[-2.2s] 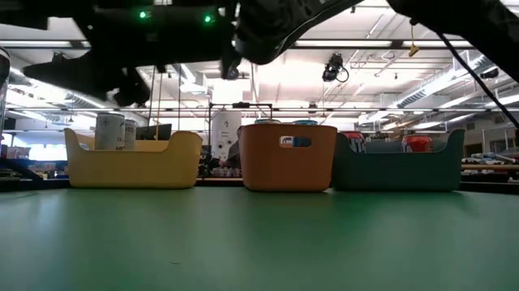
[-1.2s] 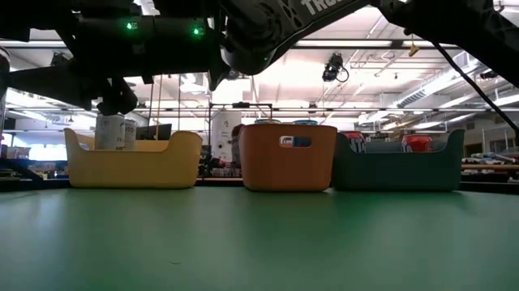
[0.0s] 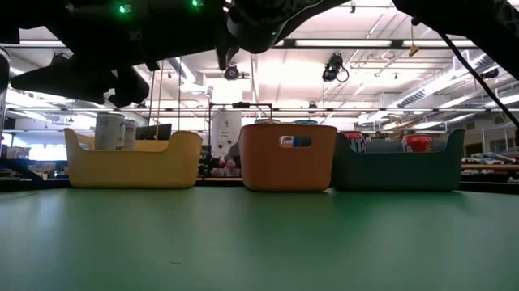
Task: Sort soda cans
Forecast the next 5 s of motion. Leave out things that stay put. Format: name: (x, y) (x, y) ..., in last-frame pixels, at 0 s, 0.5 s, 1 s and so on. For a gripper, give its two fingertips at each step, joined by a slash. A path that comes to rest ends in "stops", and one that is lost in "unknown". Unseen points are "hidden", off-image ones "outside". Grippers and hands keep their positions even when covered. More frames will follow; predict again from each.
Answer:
slim silver and blue can: (2, 109) (2, 109) (2, 108) (64, 85) (185, 57) (262, 69) (290, 106) (290, 145) (290, 150) stops
robot's right gripper: outside/(9, 78) outside/(5, 79) outside outside/(29, 11) (189, 8)/(200, 18) (266, 22)/(275, 24) (280, 83)/(291, 87) (282, 120)/(294, 125) (283, 126)/(296, 130) (280, 125)/(295, 130) (279, 120)/(296, 127)

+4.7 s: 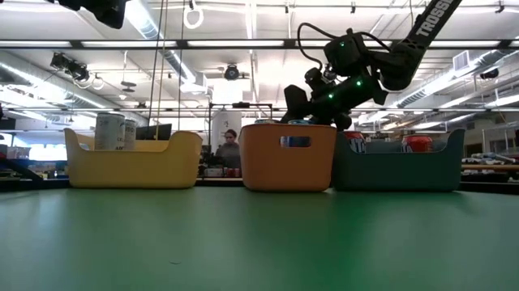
robot's left gripper: outside outside (110, 17)/(110, 17) (29, 6)/(29, 6) outside outside outside outside outside outside outside
robot's right gripper: (279, 124)/(295, 130) (281, 101)/(298, 109) (278, 46)/(290, 62) (270, 38)/(279, 60) (268, 42)/(275, 66) (319, 9)/(319, 43) outside/(503, 24) outside outside (501, 36)/(491, 62) outside/(295, 24)

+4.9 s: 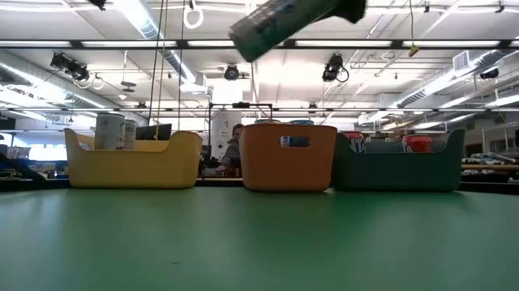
white Celsius Arctic Vibe can: (284, 19) (274, 67) (264, 115) (250, 137) (234, 139) stops
robot's left gripper: outside outside outside outside outside outside outside (166, 17)/(166, 17) (205, 30)/(205, 29) (234, 68)/(228, 52) (234, 87)/(226, 70)
robot's right gripper: outside/(307, 18) (247, 27)/(251, 52) (268, 95)/(268, 106) (265, 107)/(263, 118) (247, 103)/(245, 116) (253, 83)/(249, 94) (274, 64)/(274, 65) (268, 80)/(268, 80) (293, 90)/(293, 90) (309, 103)/(309, 103) (309, 102)/(309, 102)

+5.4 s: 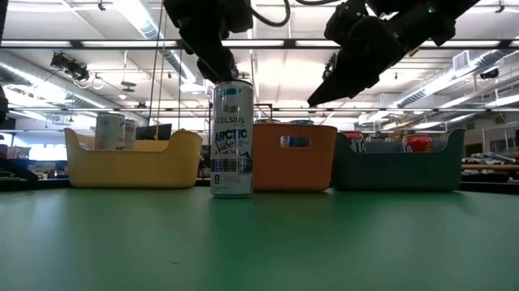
white Celsius Arctic Vibe can: (232, 139) (232, 139) (230, 131) (216, 122) (191, 129) (166, 136) (154, 146) (155, 151) stops
robot's left gripper: (234, 97)/(228, 81) (236, 105)/(230, 90) (240, 117)/(236, 108) (219, 73)/(224, 67) (174, 73)/(185, 72) (156, 115)/(168, 115) (155, 127)/(167, 126) (154, 134)/(167, 133) (150, 135)/(168, 134) (156, 126)/(175, 125) (171, 99)/(182, 95)
robot's right gripper: (309, 102)/(309, 102) (310, 102)/(310, 102) (311, 103)/(311, 103) (311, 102)/(311, 102) (312, 102)/(312, 102) (313, 104)/(313, 104) (320, 121)/(320, 121) (319, 118)/(319, 118) (319, 118)/(319, 118) (319, 118)/(319, 118) (315, 112)/(315, 112)

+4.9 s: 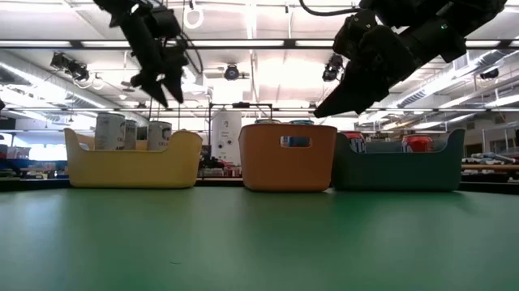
robot's left gripper: (168, 105)/(182, 102) (174, 67)/(174, 67) (155, 28)/(155, 27) (136, 23)/(134, 20) (60, 26)/(50, 3) outside outside outside outside (62, 111)/(61, 101) (168, 129)/(169, 119)
robot's right gripper: (316, 114)/(316, 114) (300, 86)/(300, 87) (264, 69)/(264, 70) (238, 79)/(238, 80) (241, 84)/(240, 84) (243, 87)/(243, 88) (245, 90)/(245, 90) (245, 89)/(245, 90) (245, 89)/(245, 90) (244, 84)/(244, 85) (277, 62)/(276, 63)

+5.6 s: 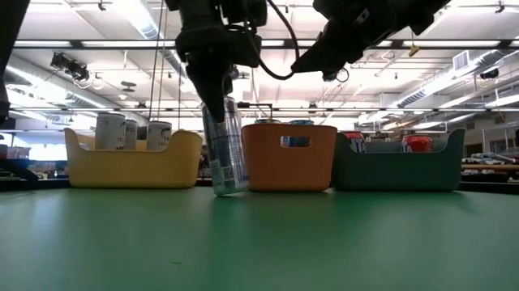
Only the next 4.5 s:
slim silver and blue can: (290, 150) (293, 150) (293, 150) (293, 150) (293, 150) (291, 150) (289, 150) (283, 150) (277, 147) (272, 145)
slim silver and blue can: (225, 146) (250, 71) (241, 92) (254, 122) (257, 126) (255, 128) (255, 128) (255, 128) (251, 127) (248, 127)
orange plastic bin: (288, 157) (290, 157) (290, 157) (290, 157) (290, 157) (289, 156) (288, 157) (284, 156) (278, 154) (274, 153)
robot's left gripper: (224, 129)/(222, 124) (241, 59)/(246, 53) (234, 79)/(241, 74) (248, 110)/(255, 105) (253, 114)/(259, 109) (252, 116)/(257, 112) (251, 116)/(257, 112) (251, 116)/(257, 112) (249, 117)/(254, 113) (244, 118)/(250, 114)
robot's right gripper: (293, 66)/(293, 67) (302, 68)/(301, 69) (315, 64)/(314, 65) (318, 68)/(317, 69) (322, 97)/(322, 97) (329, 124)/(328, 123) (323, 136)/(321, 133) (305, 131)/(305, 131) (302, 127)/(302, 127) (301, 122)/(301, 122)

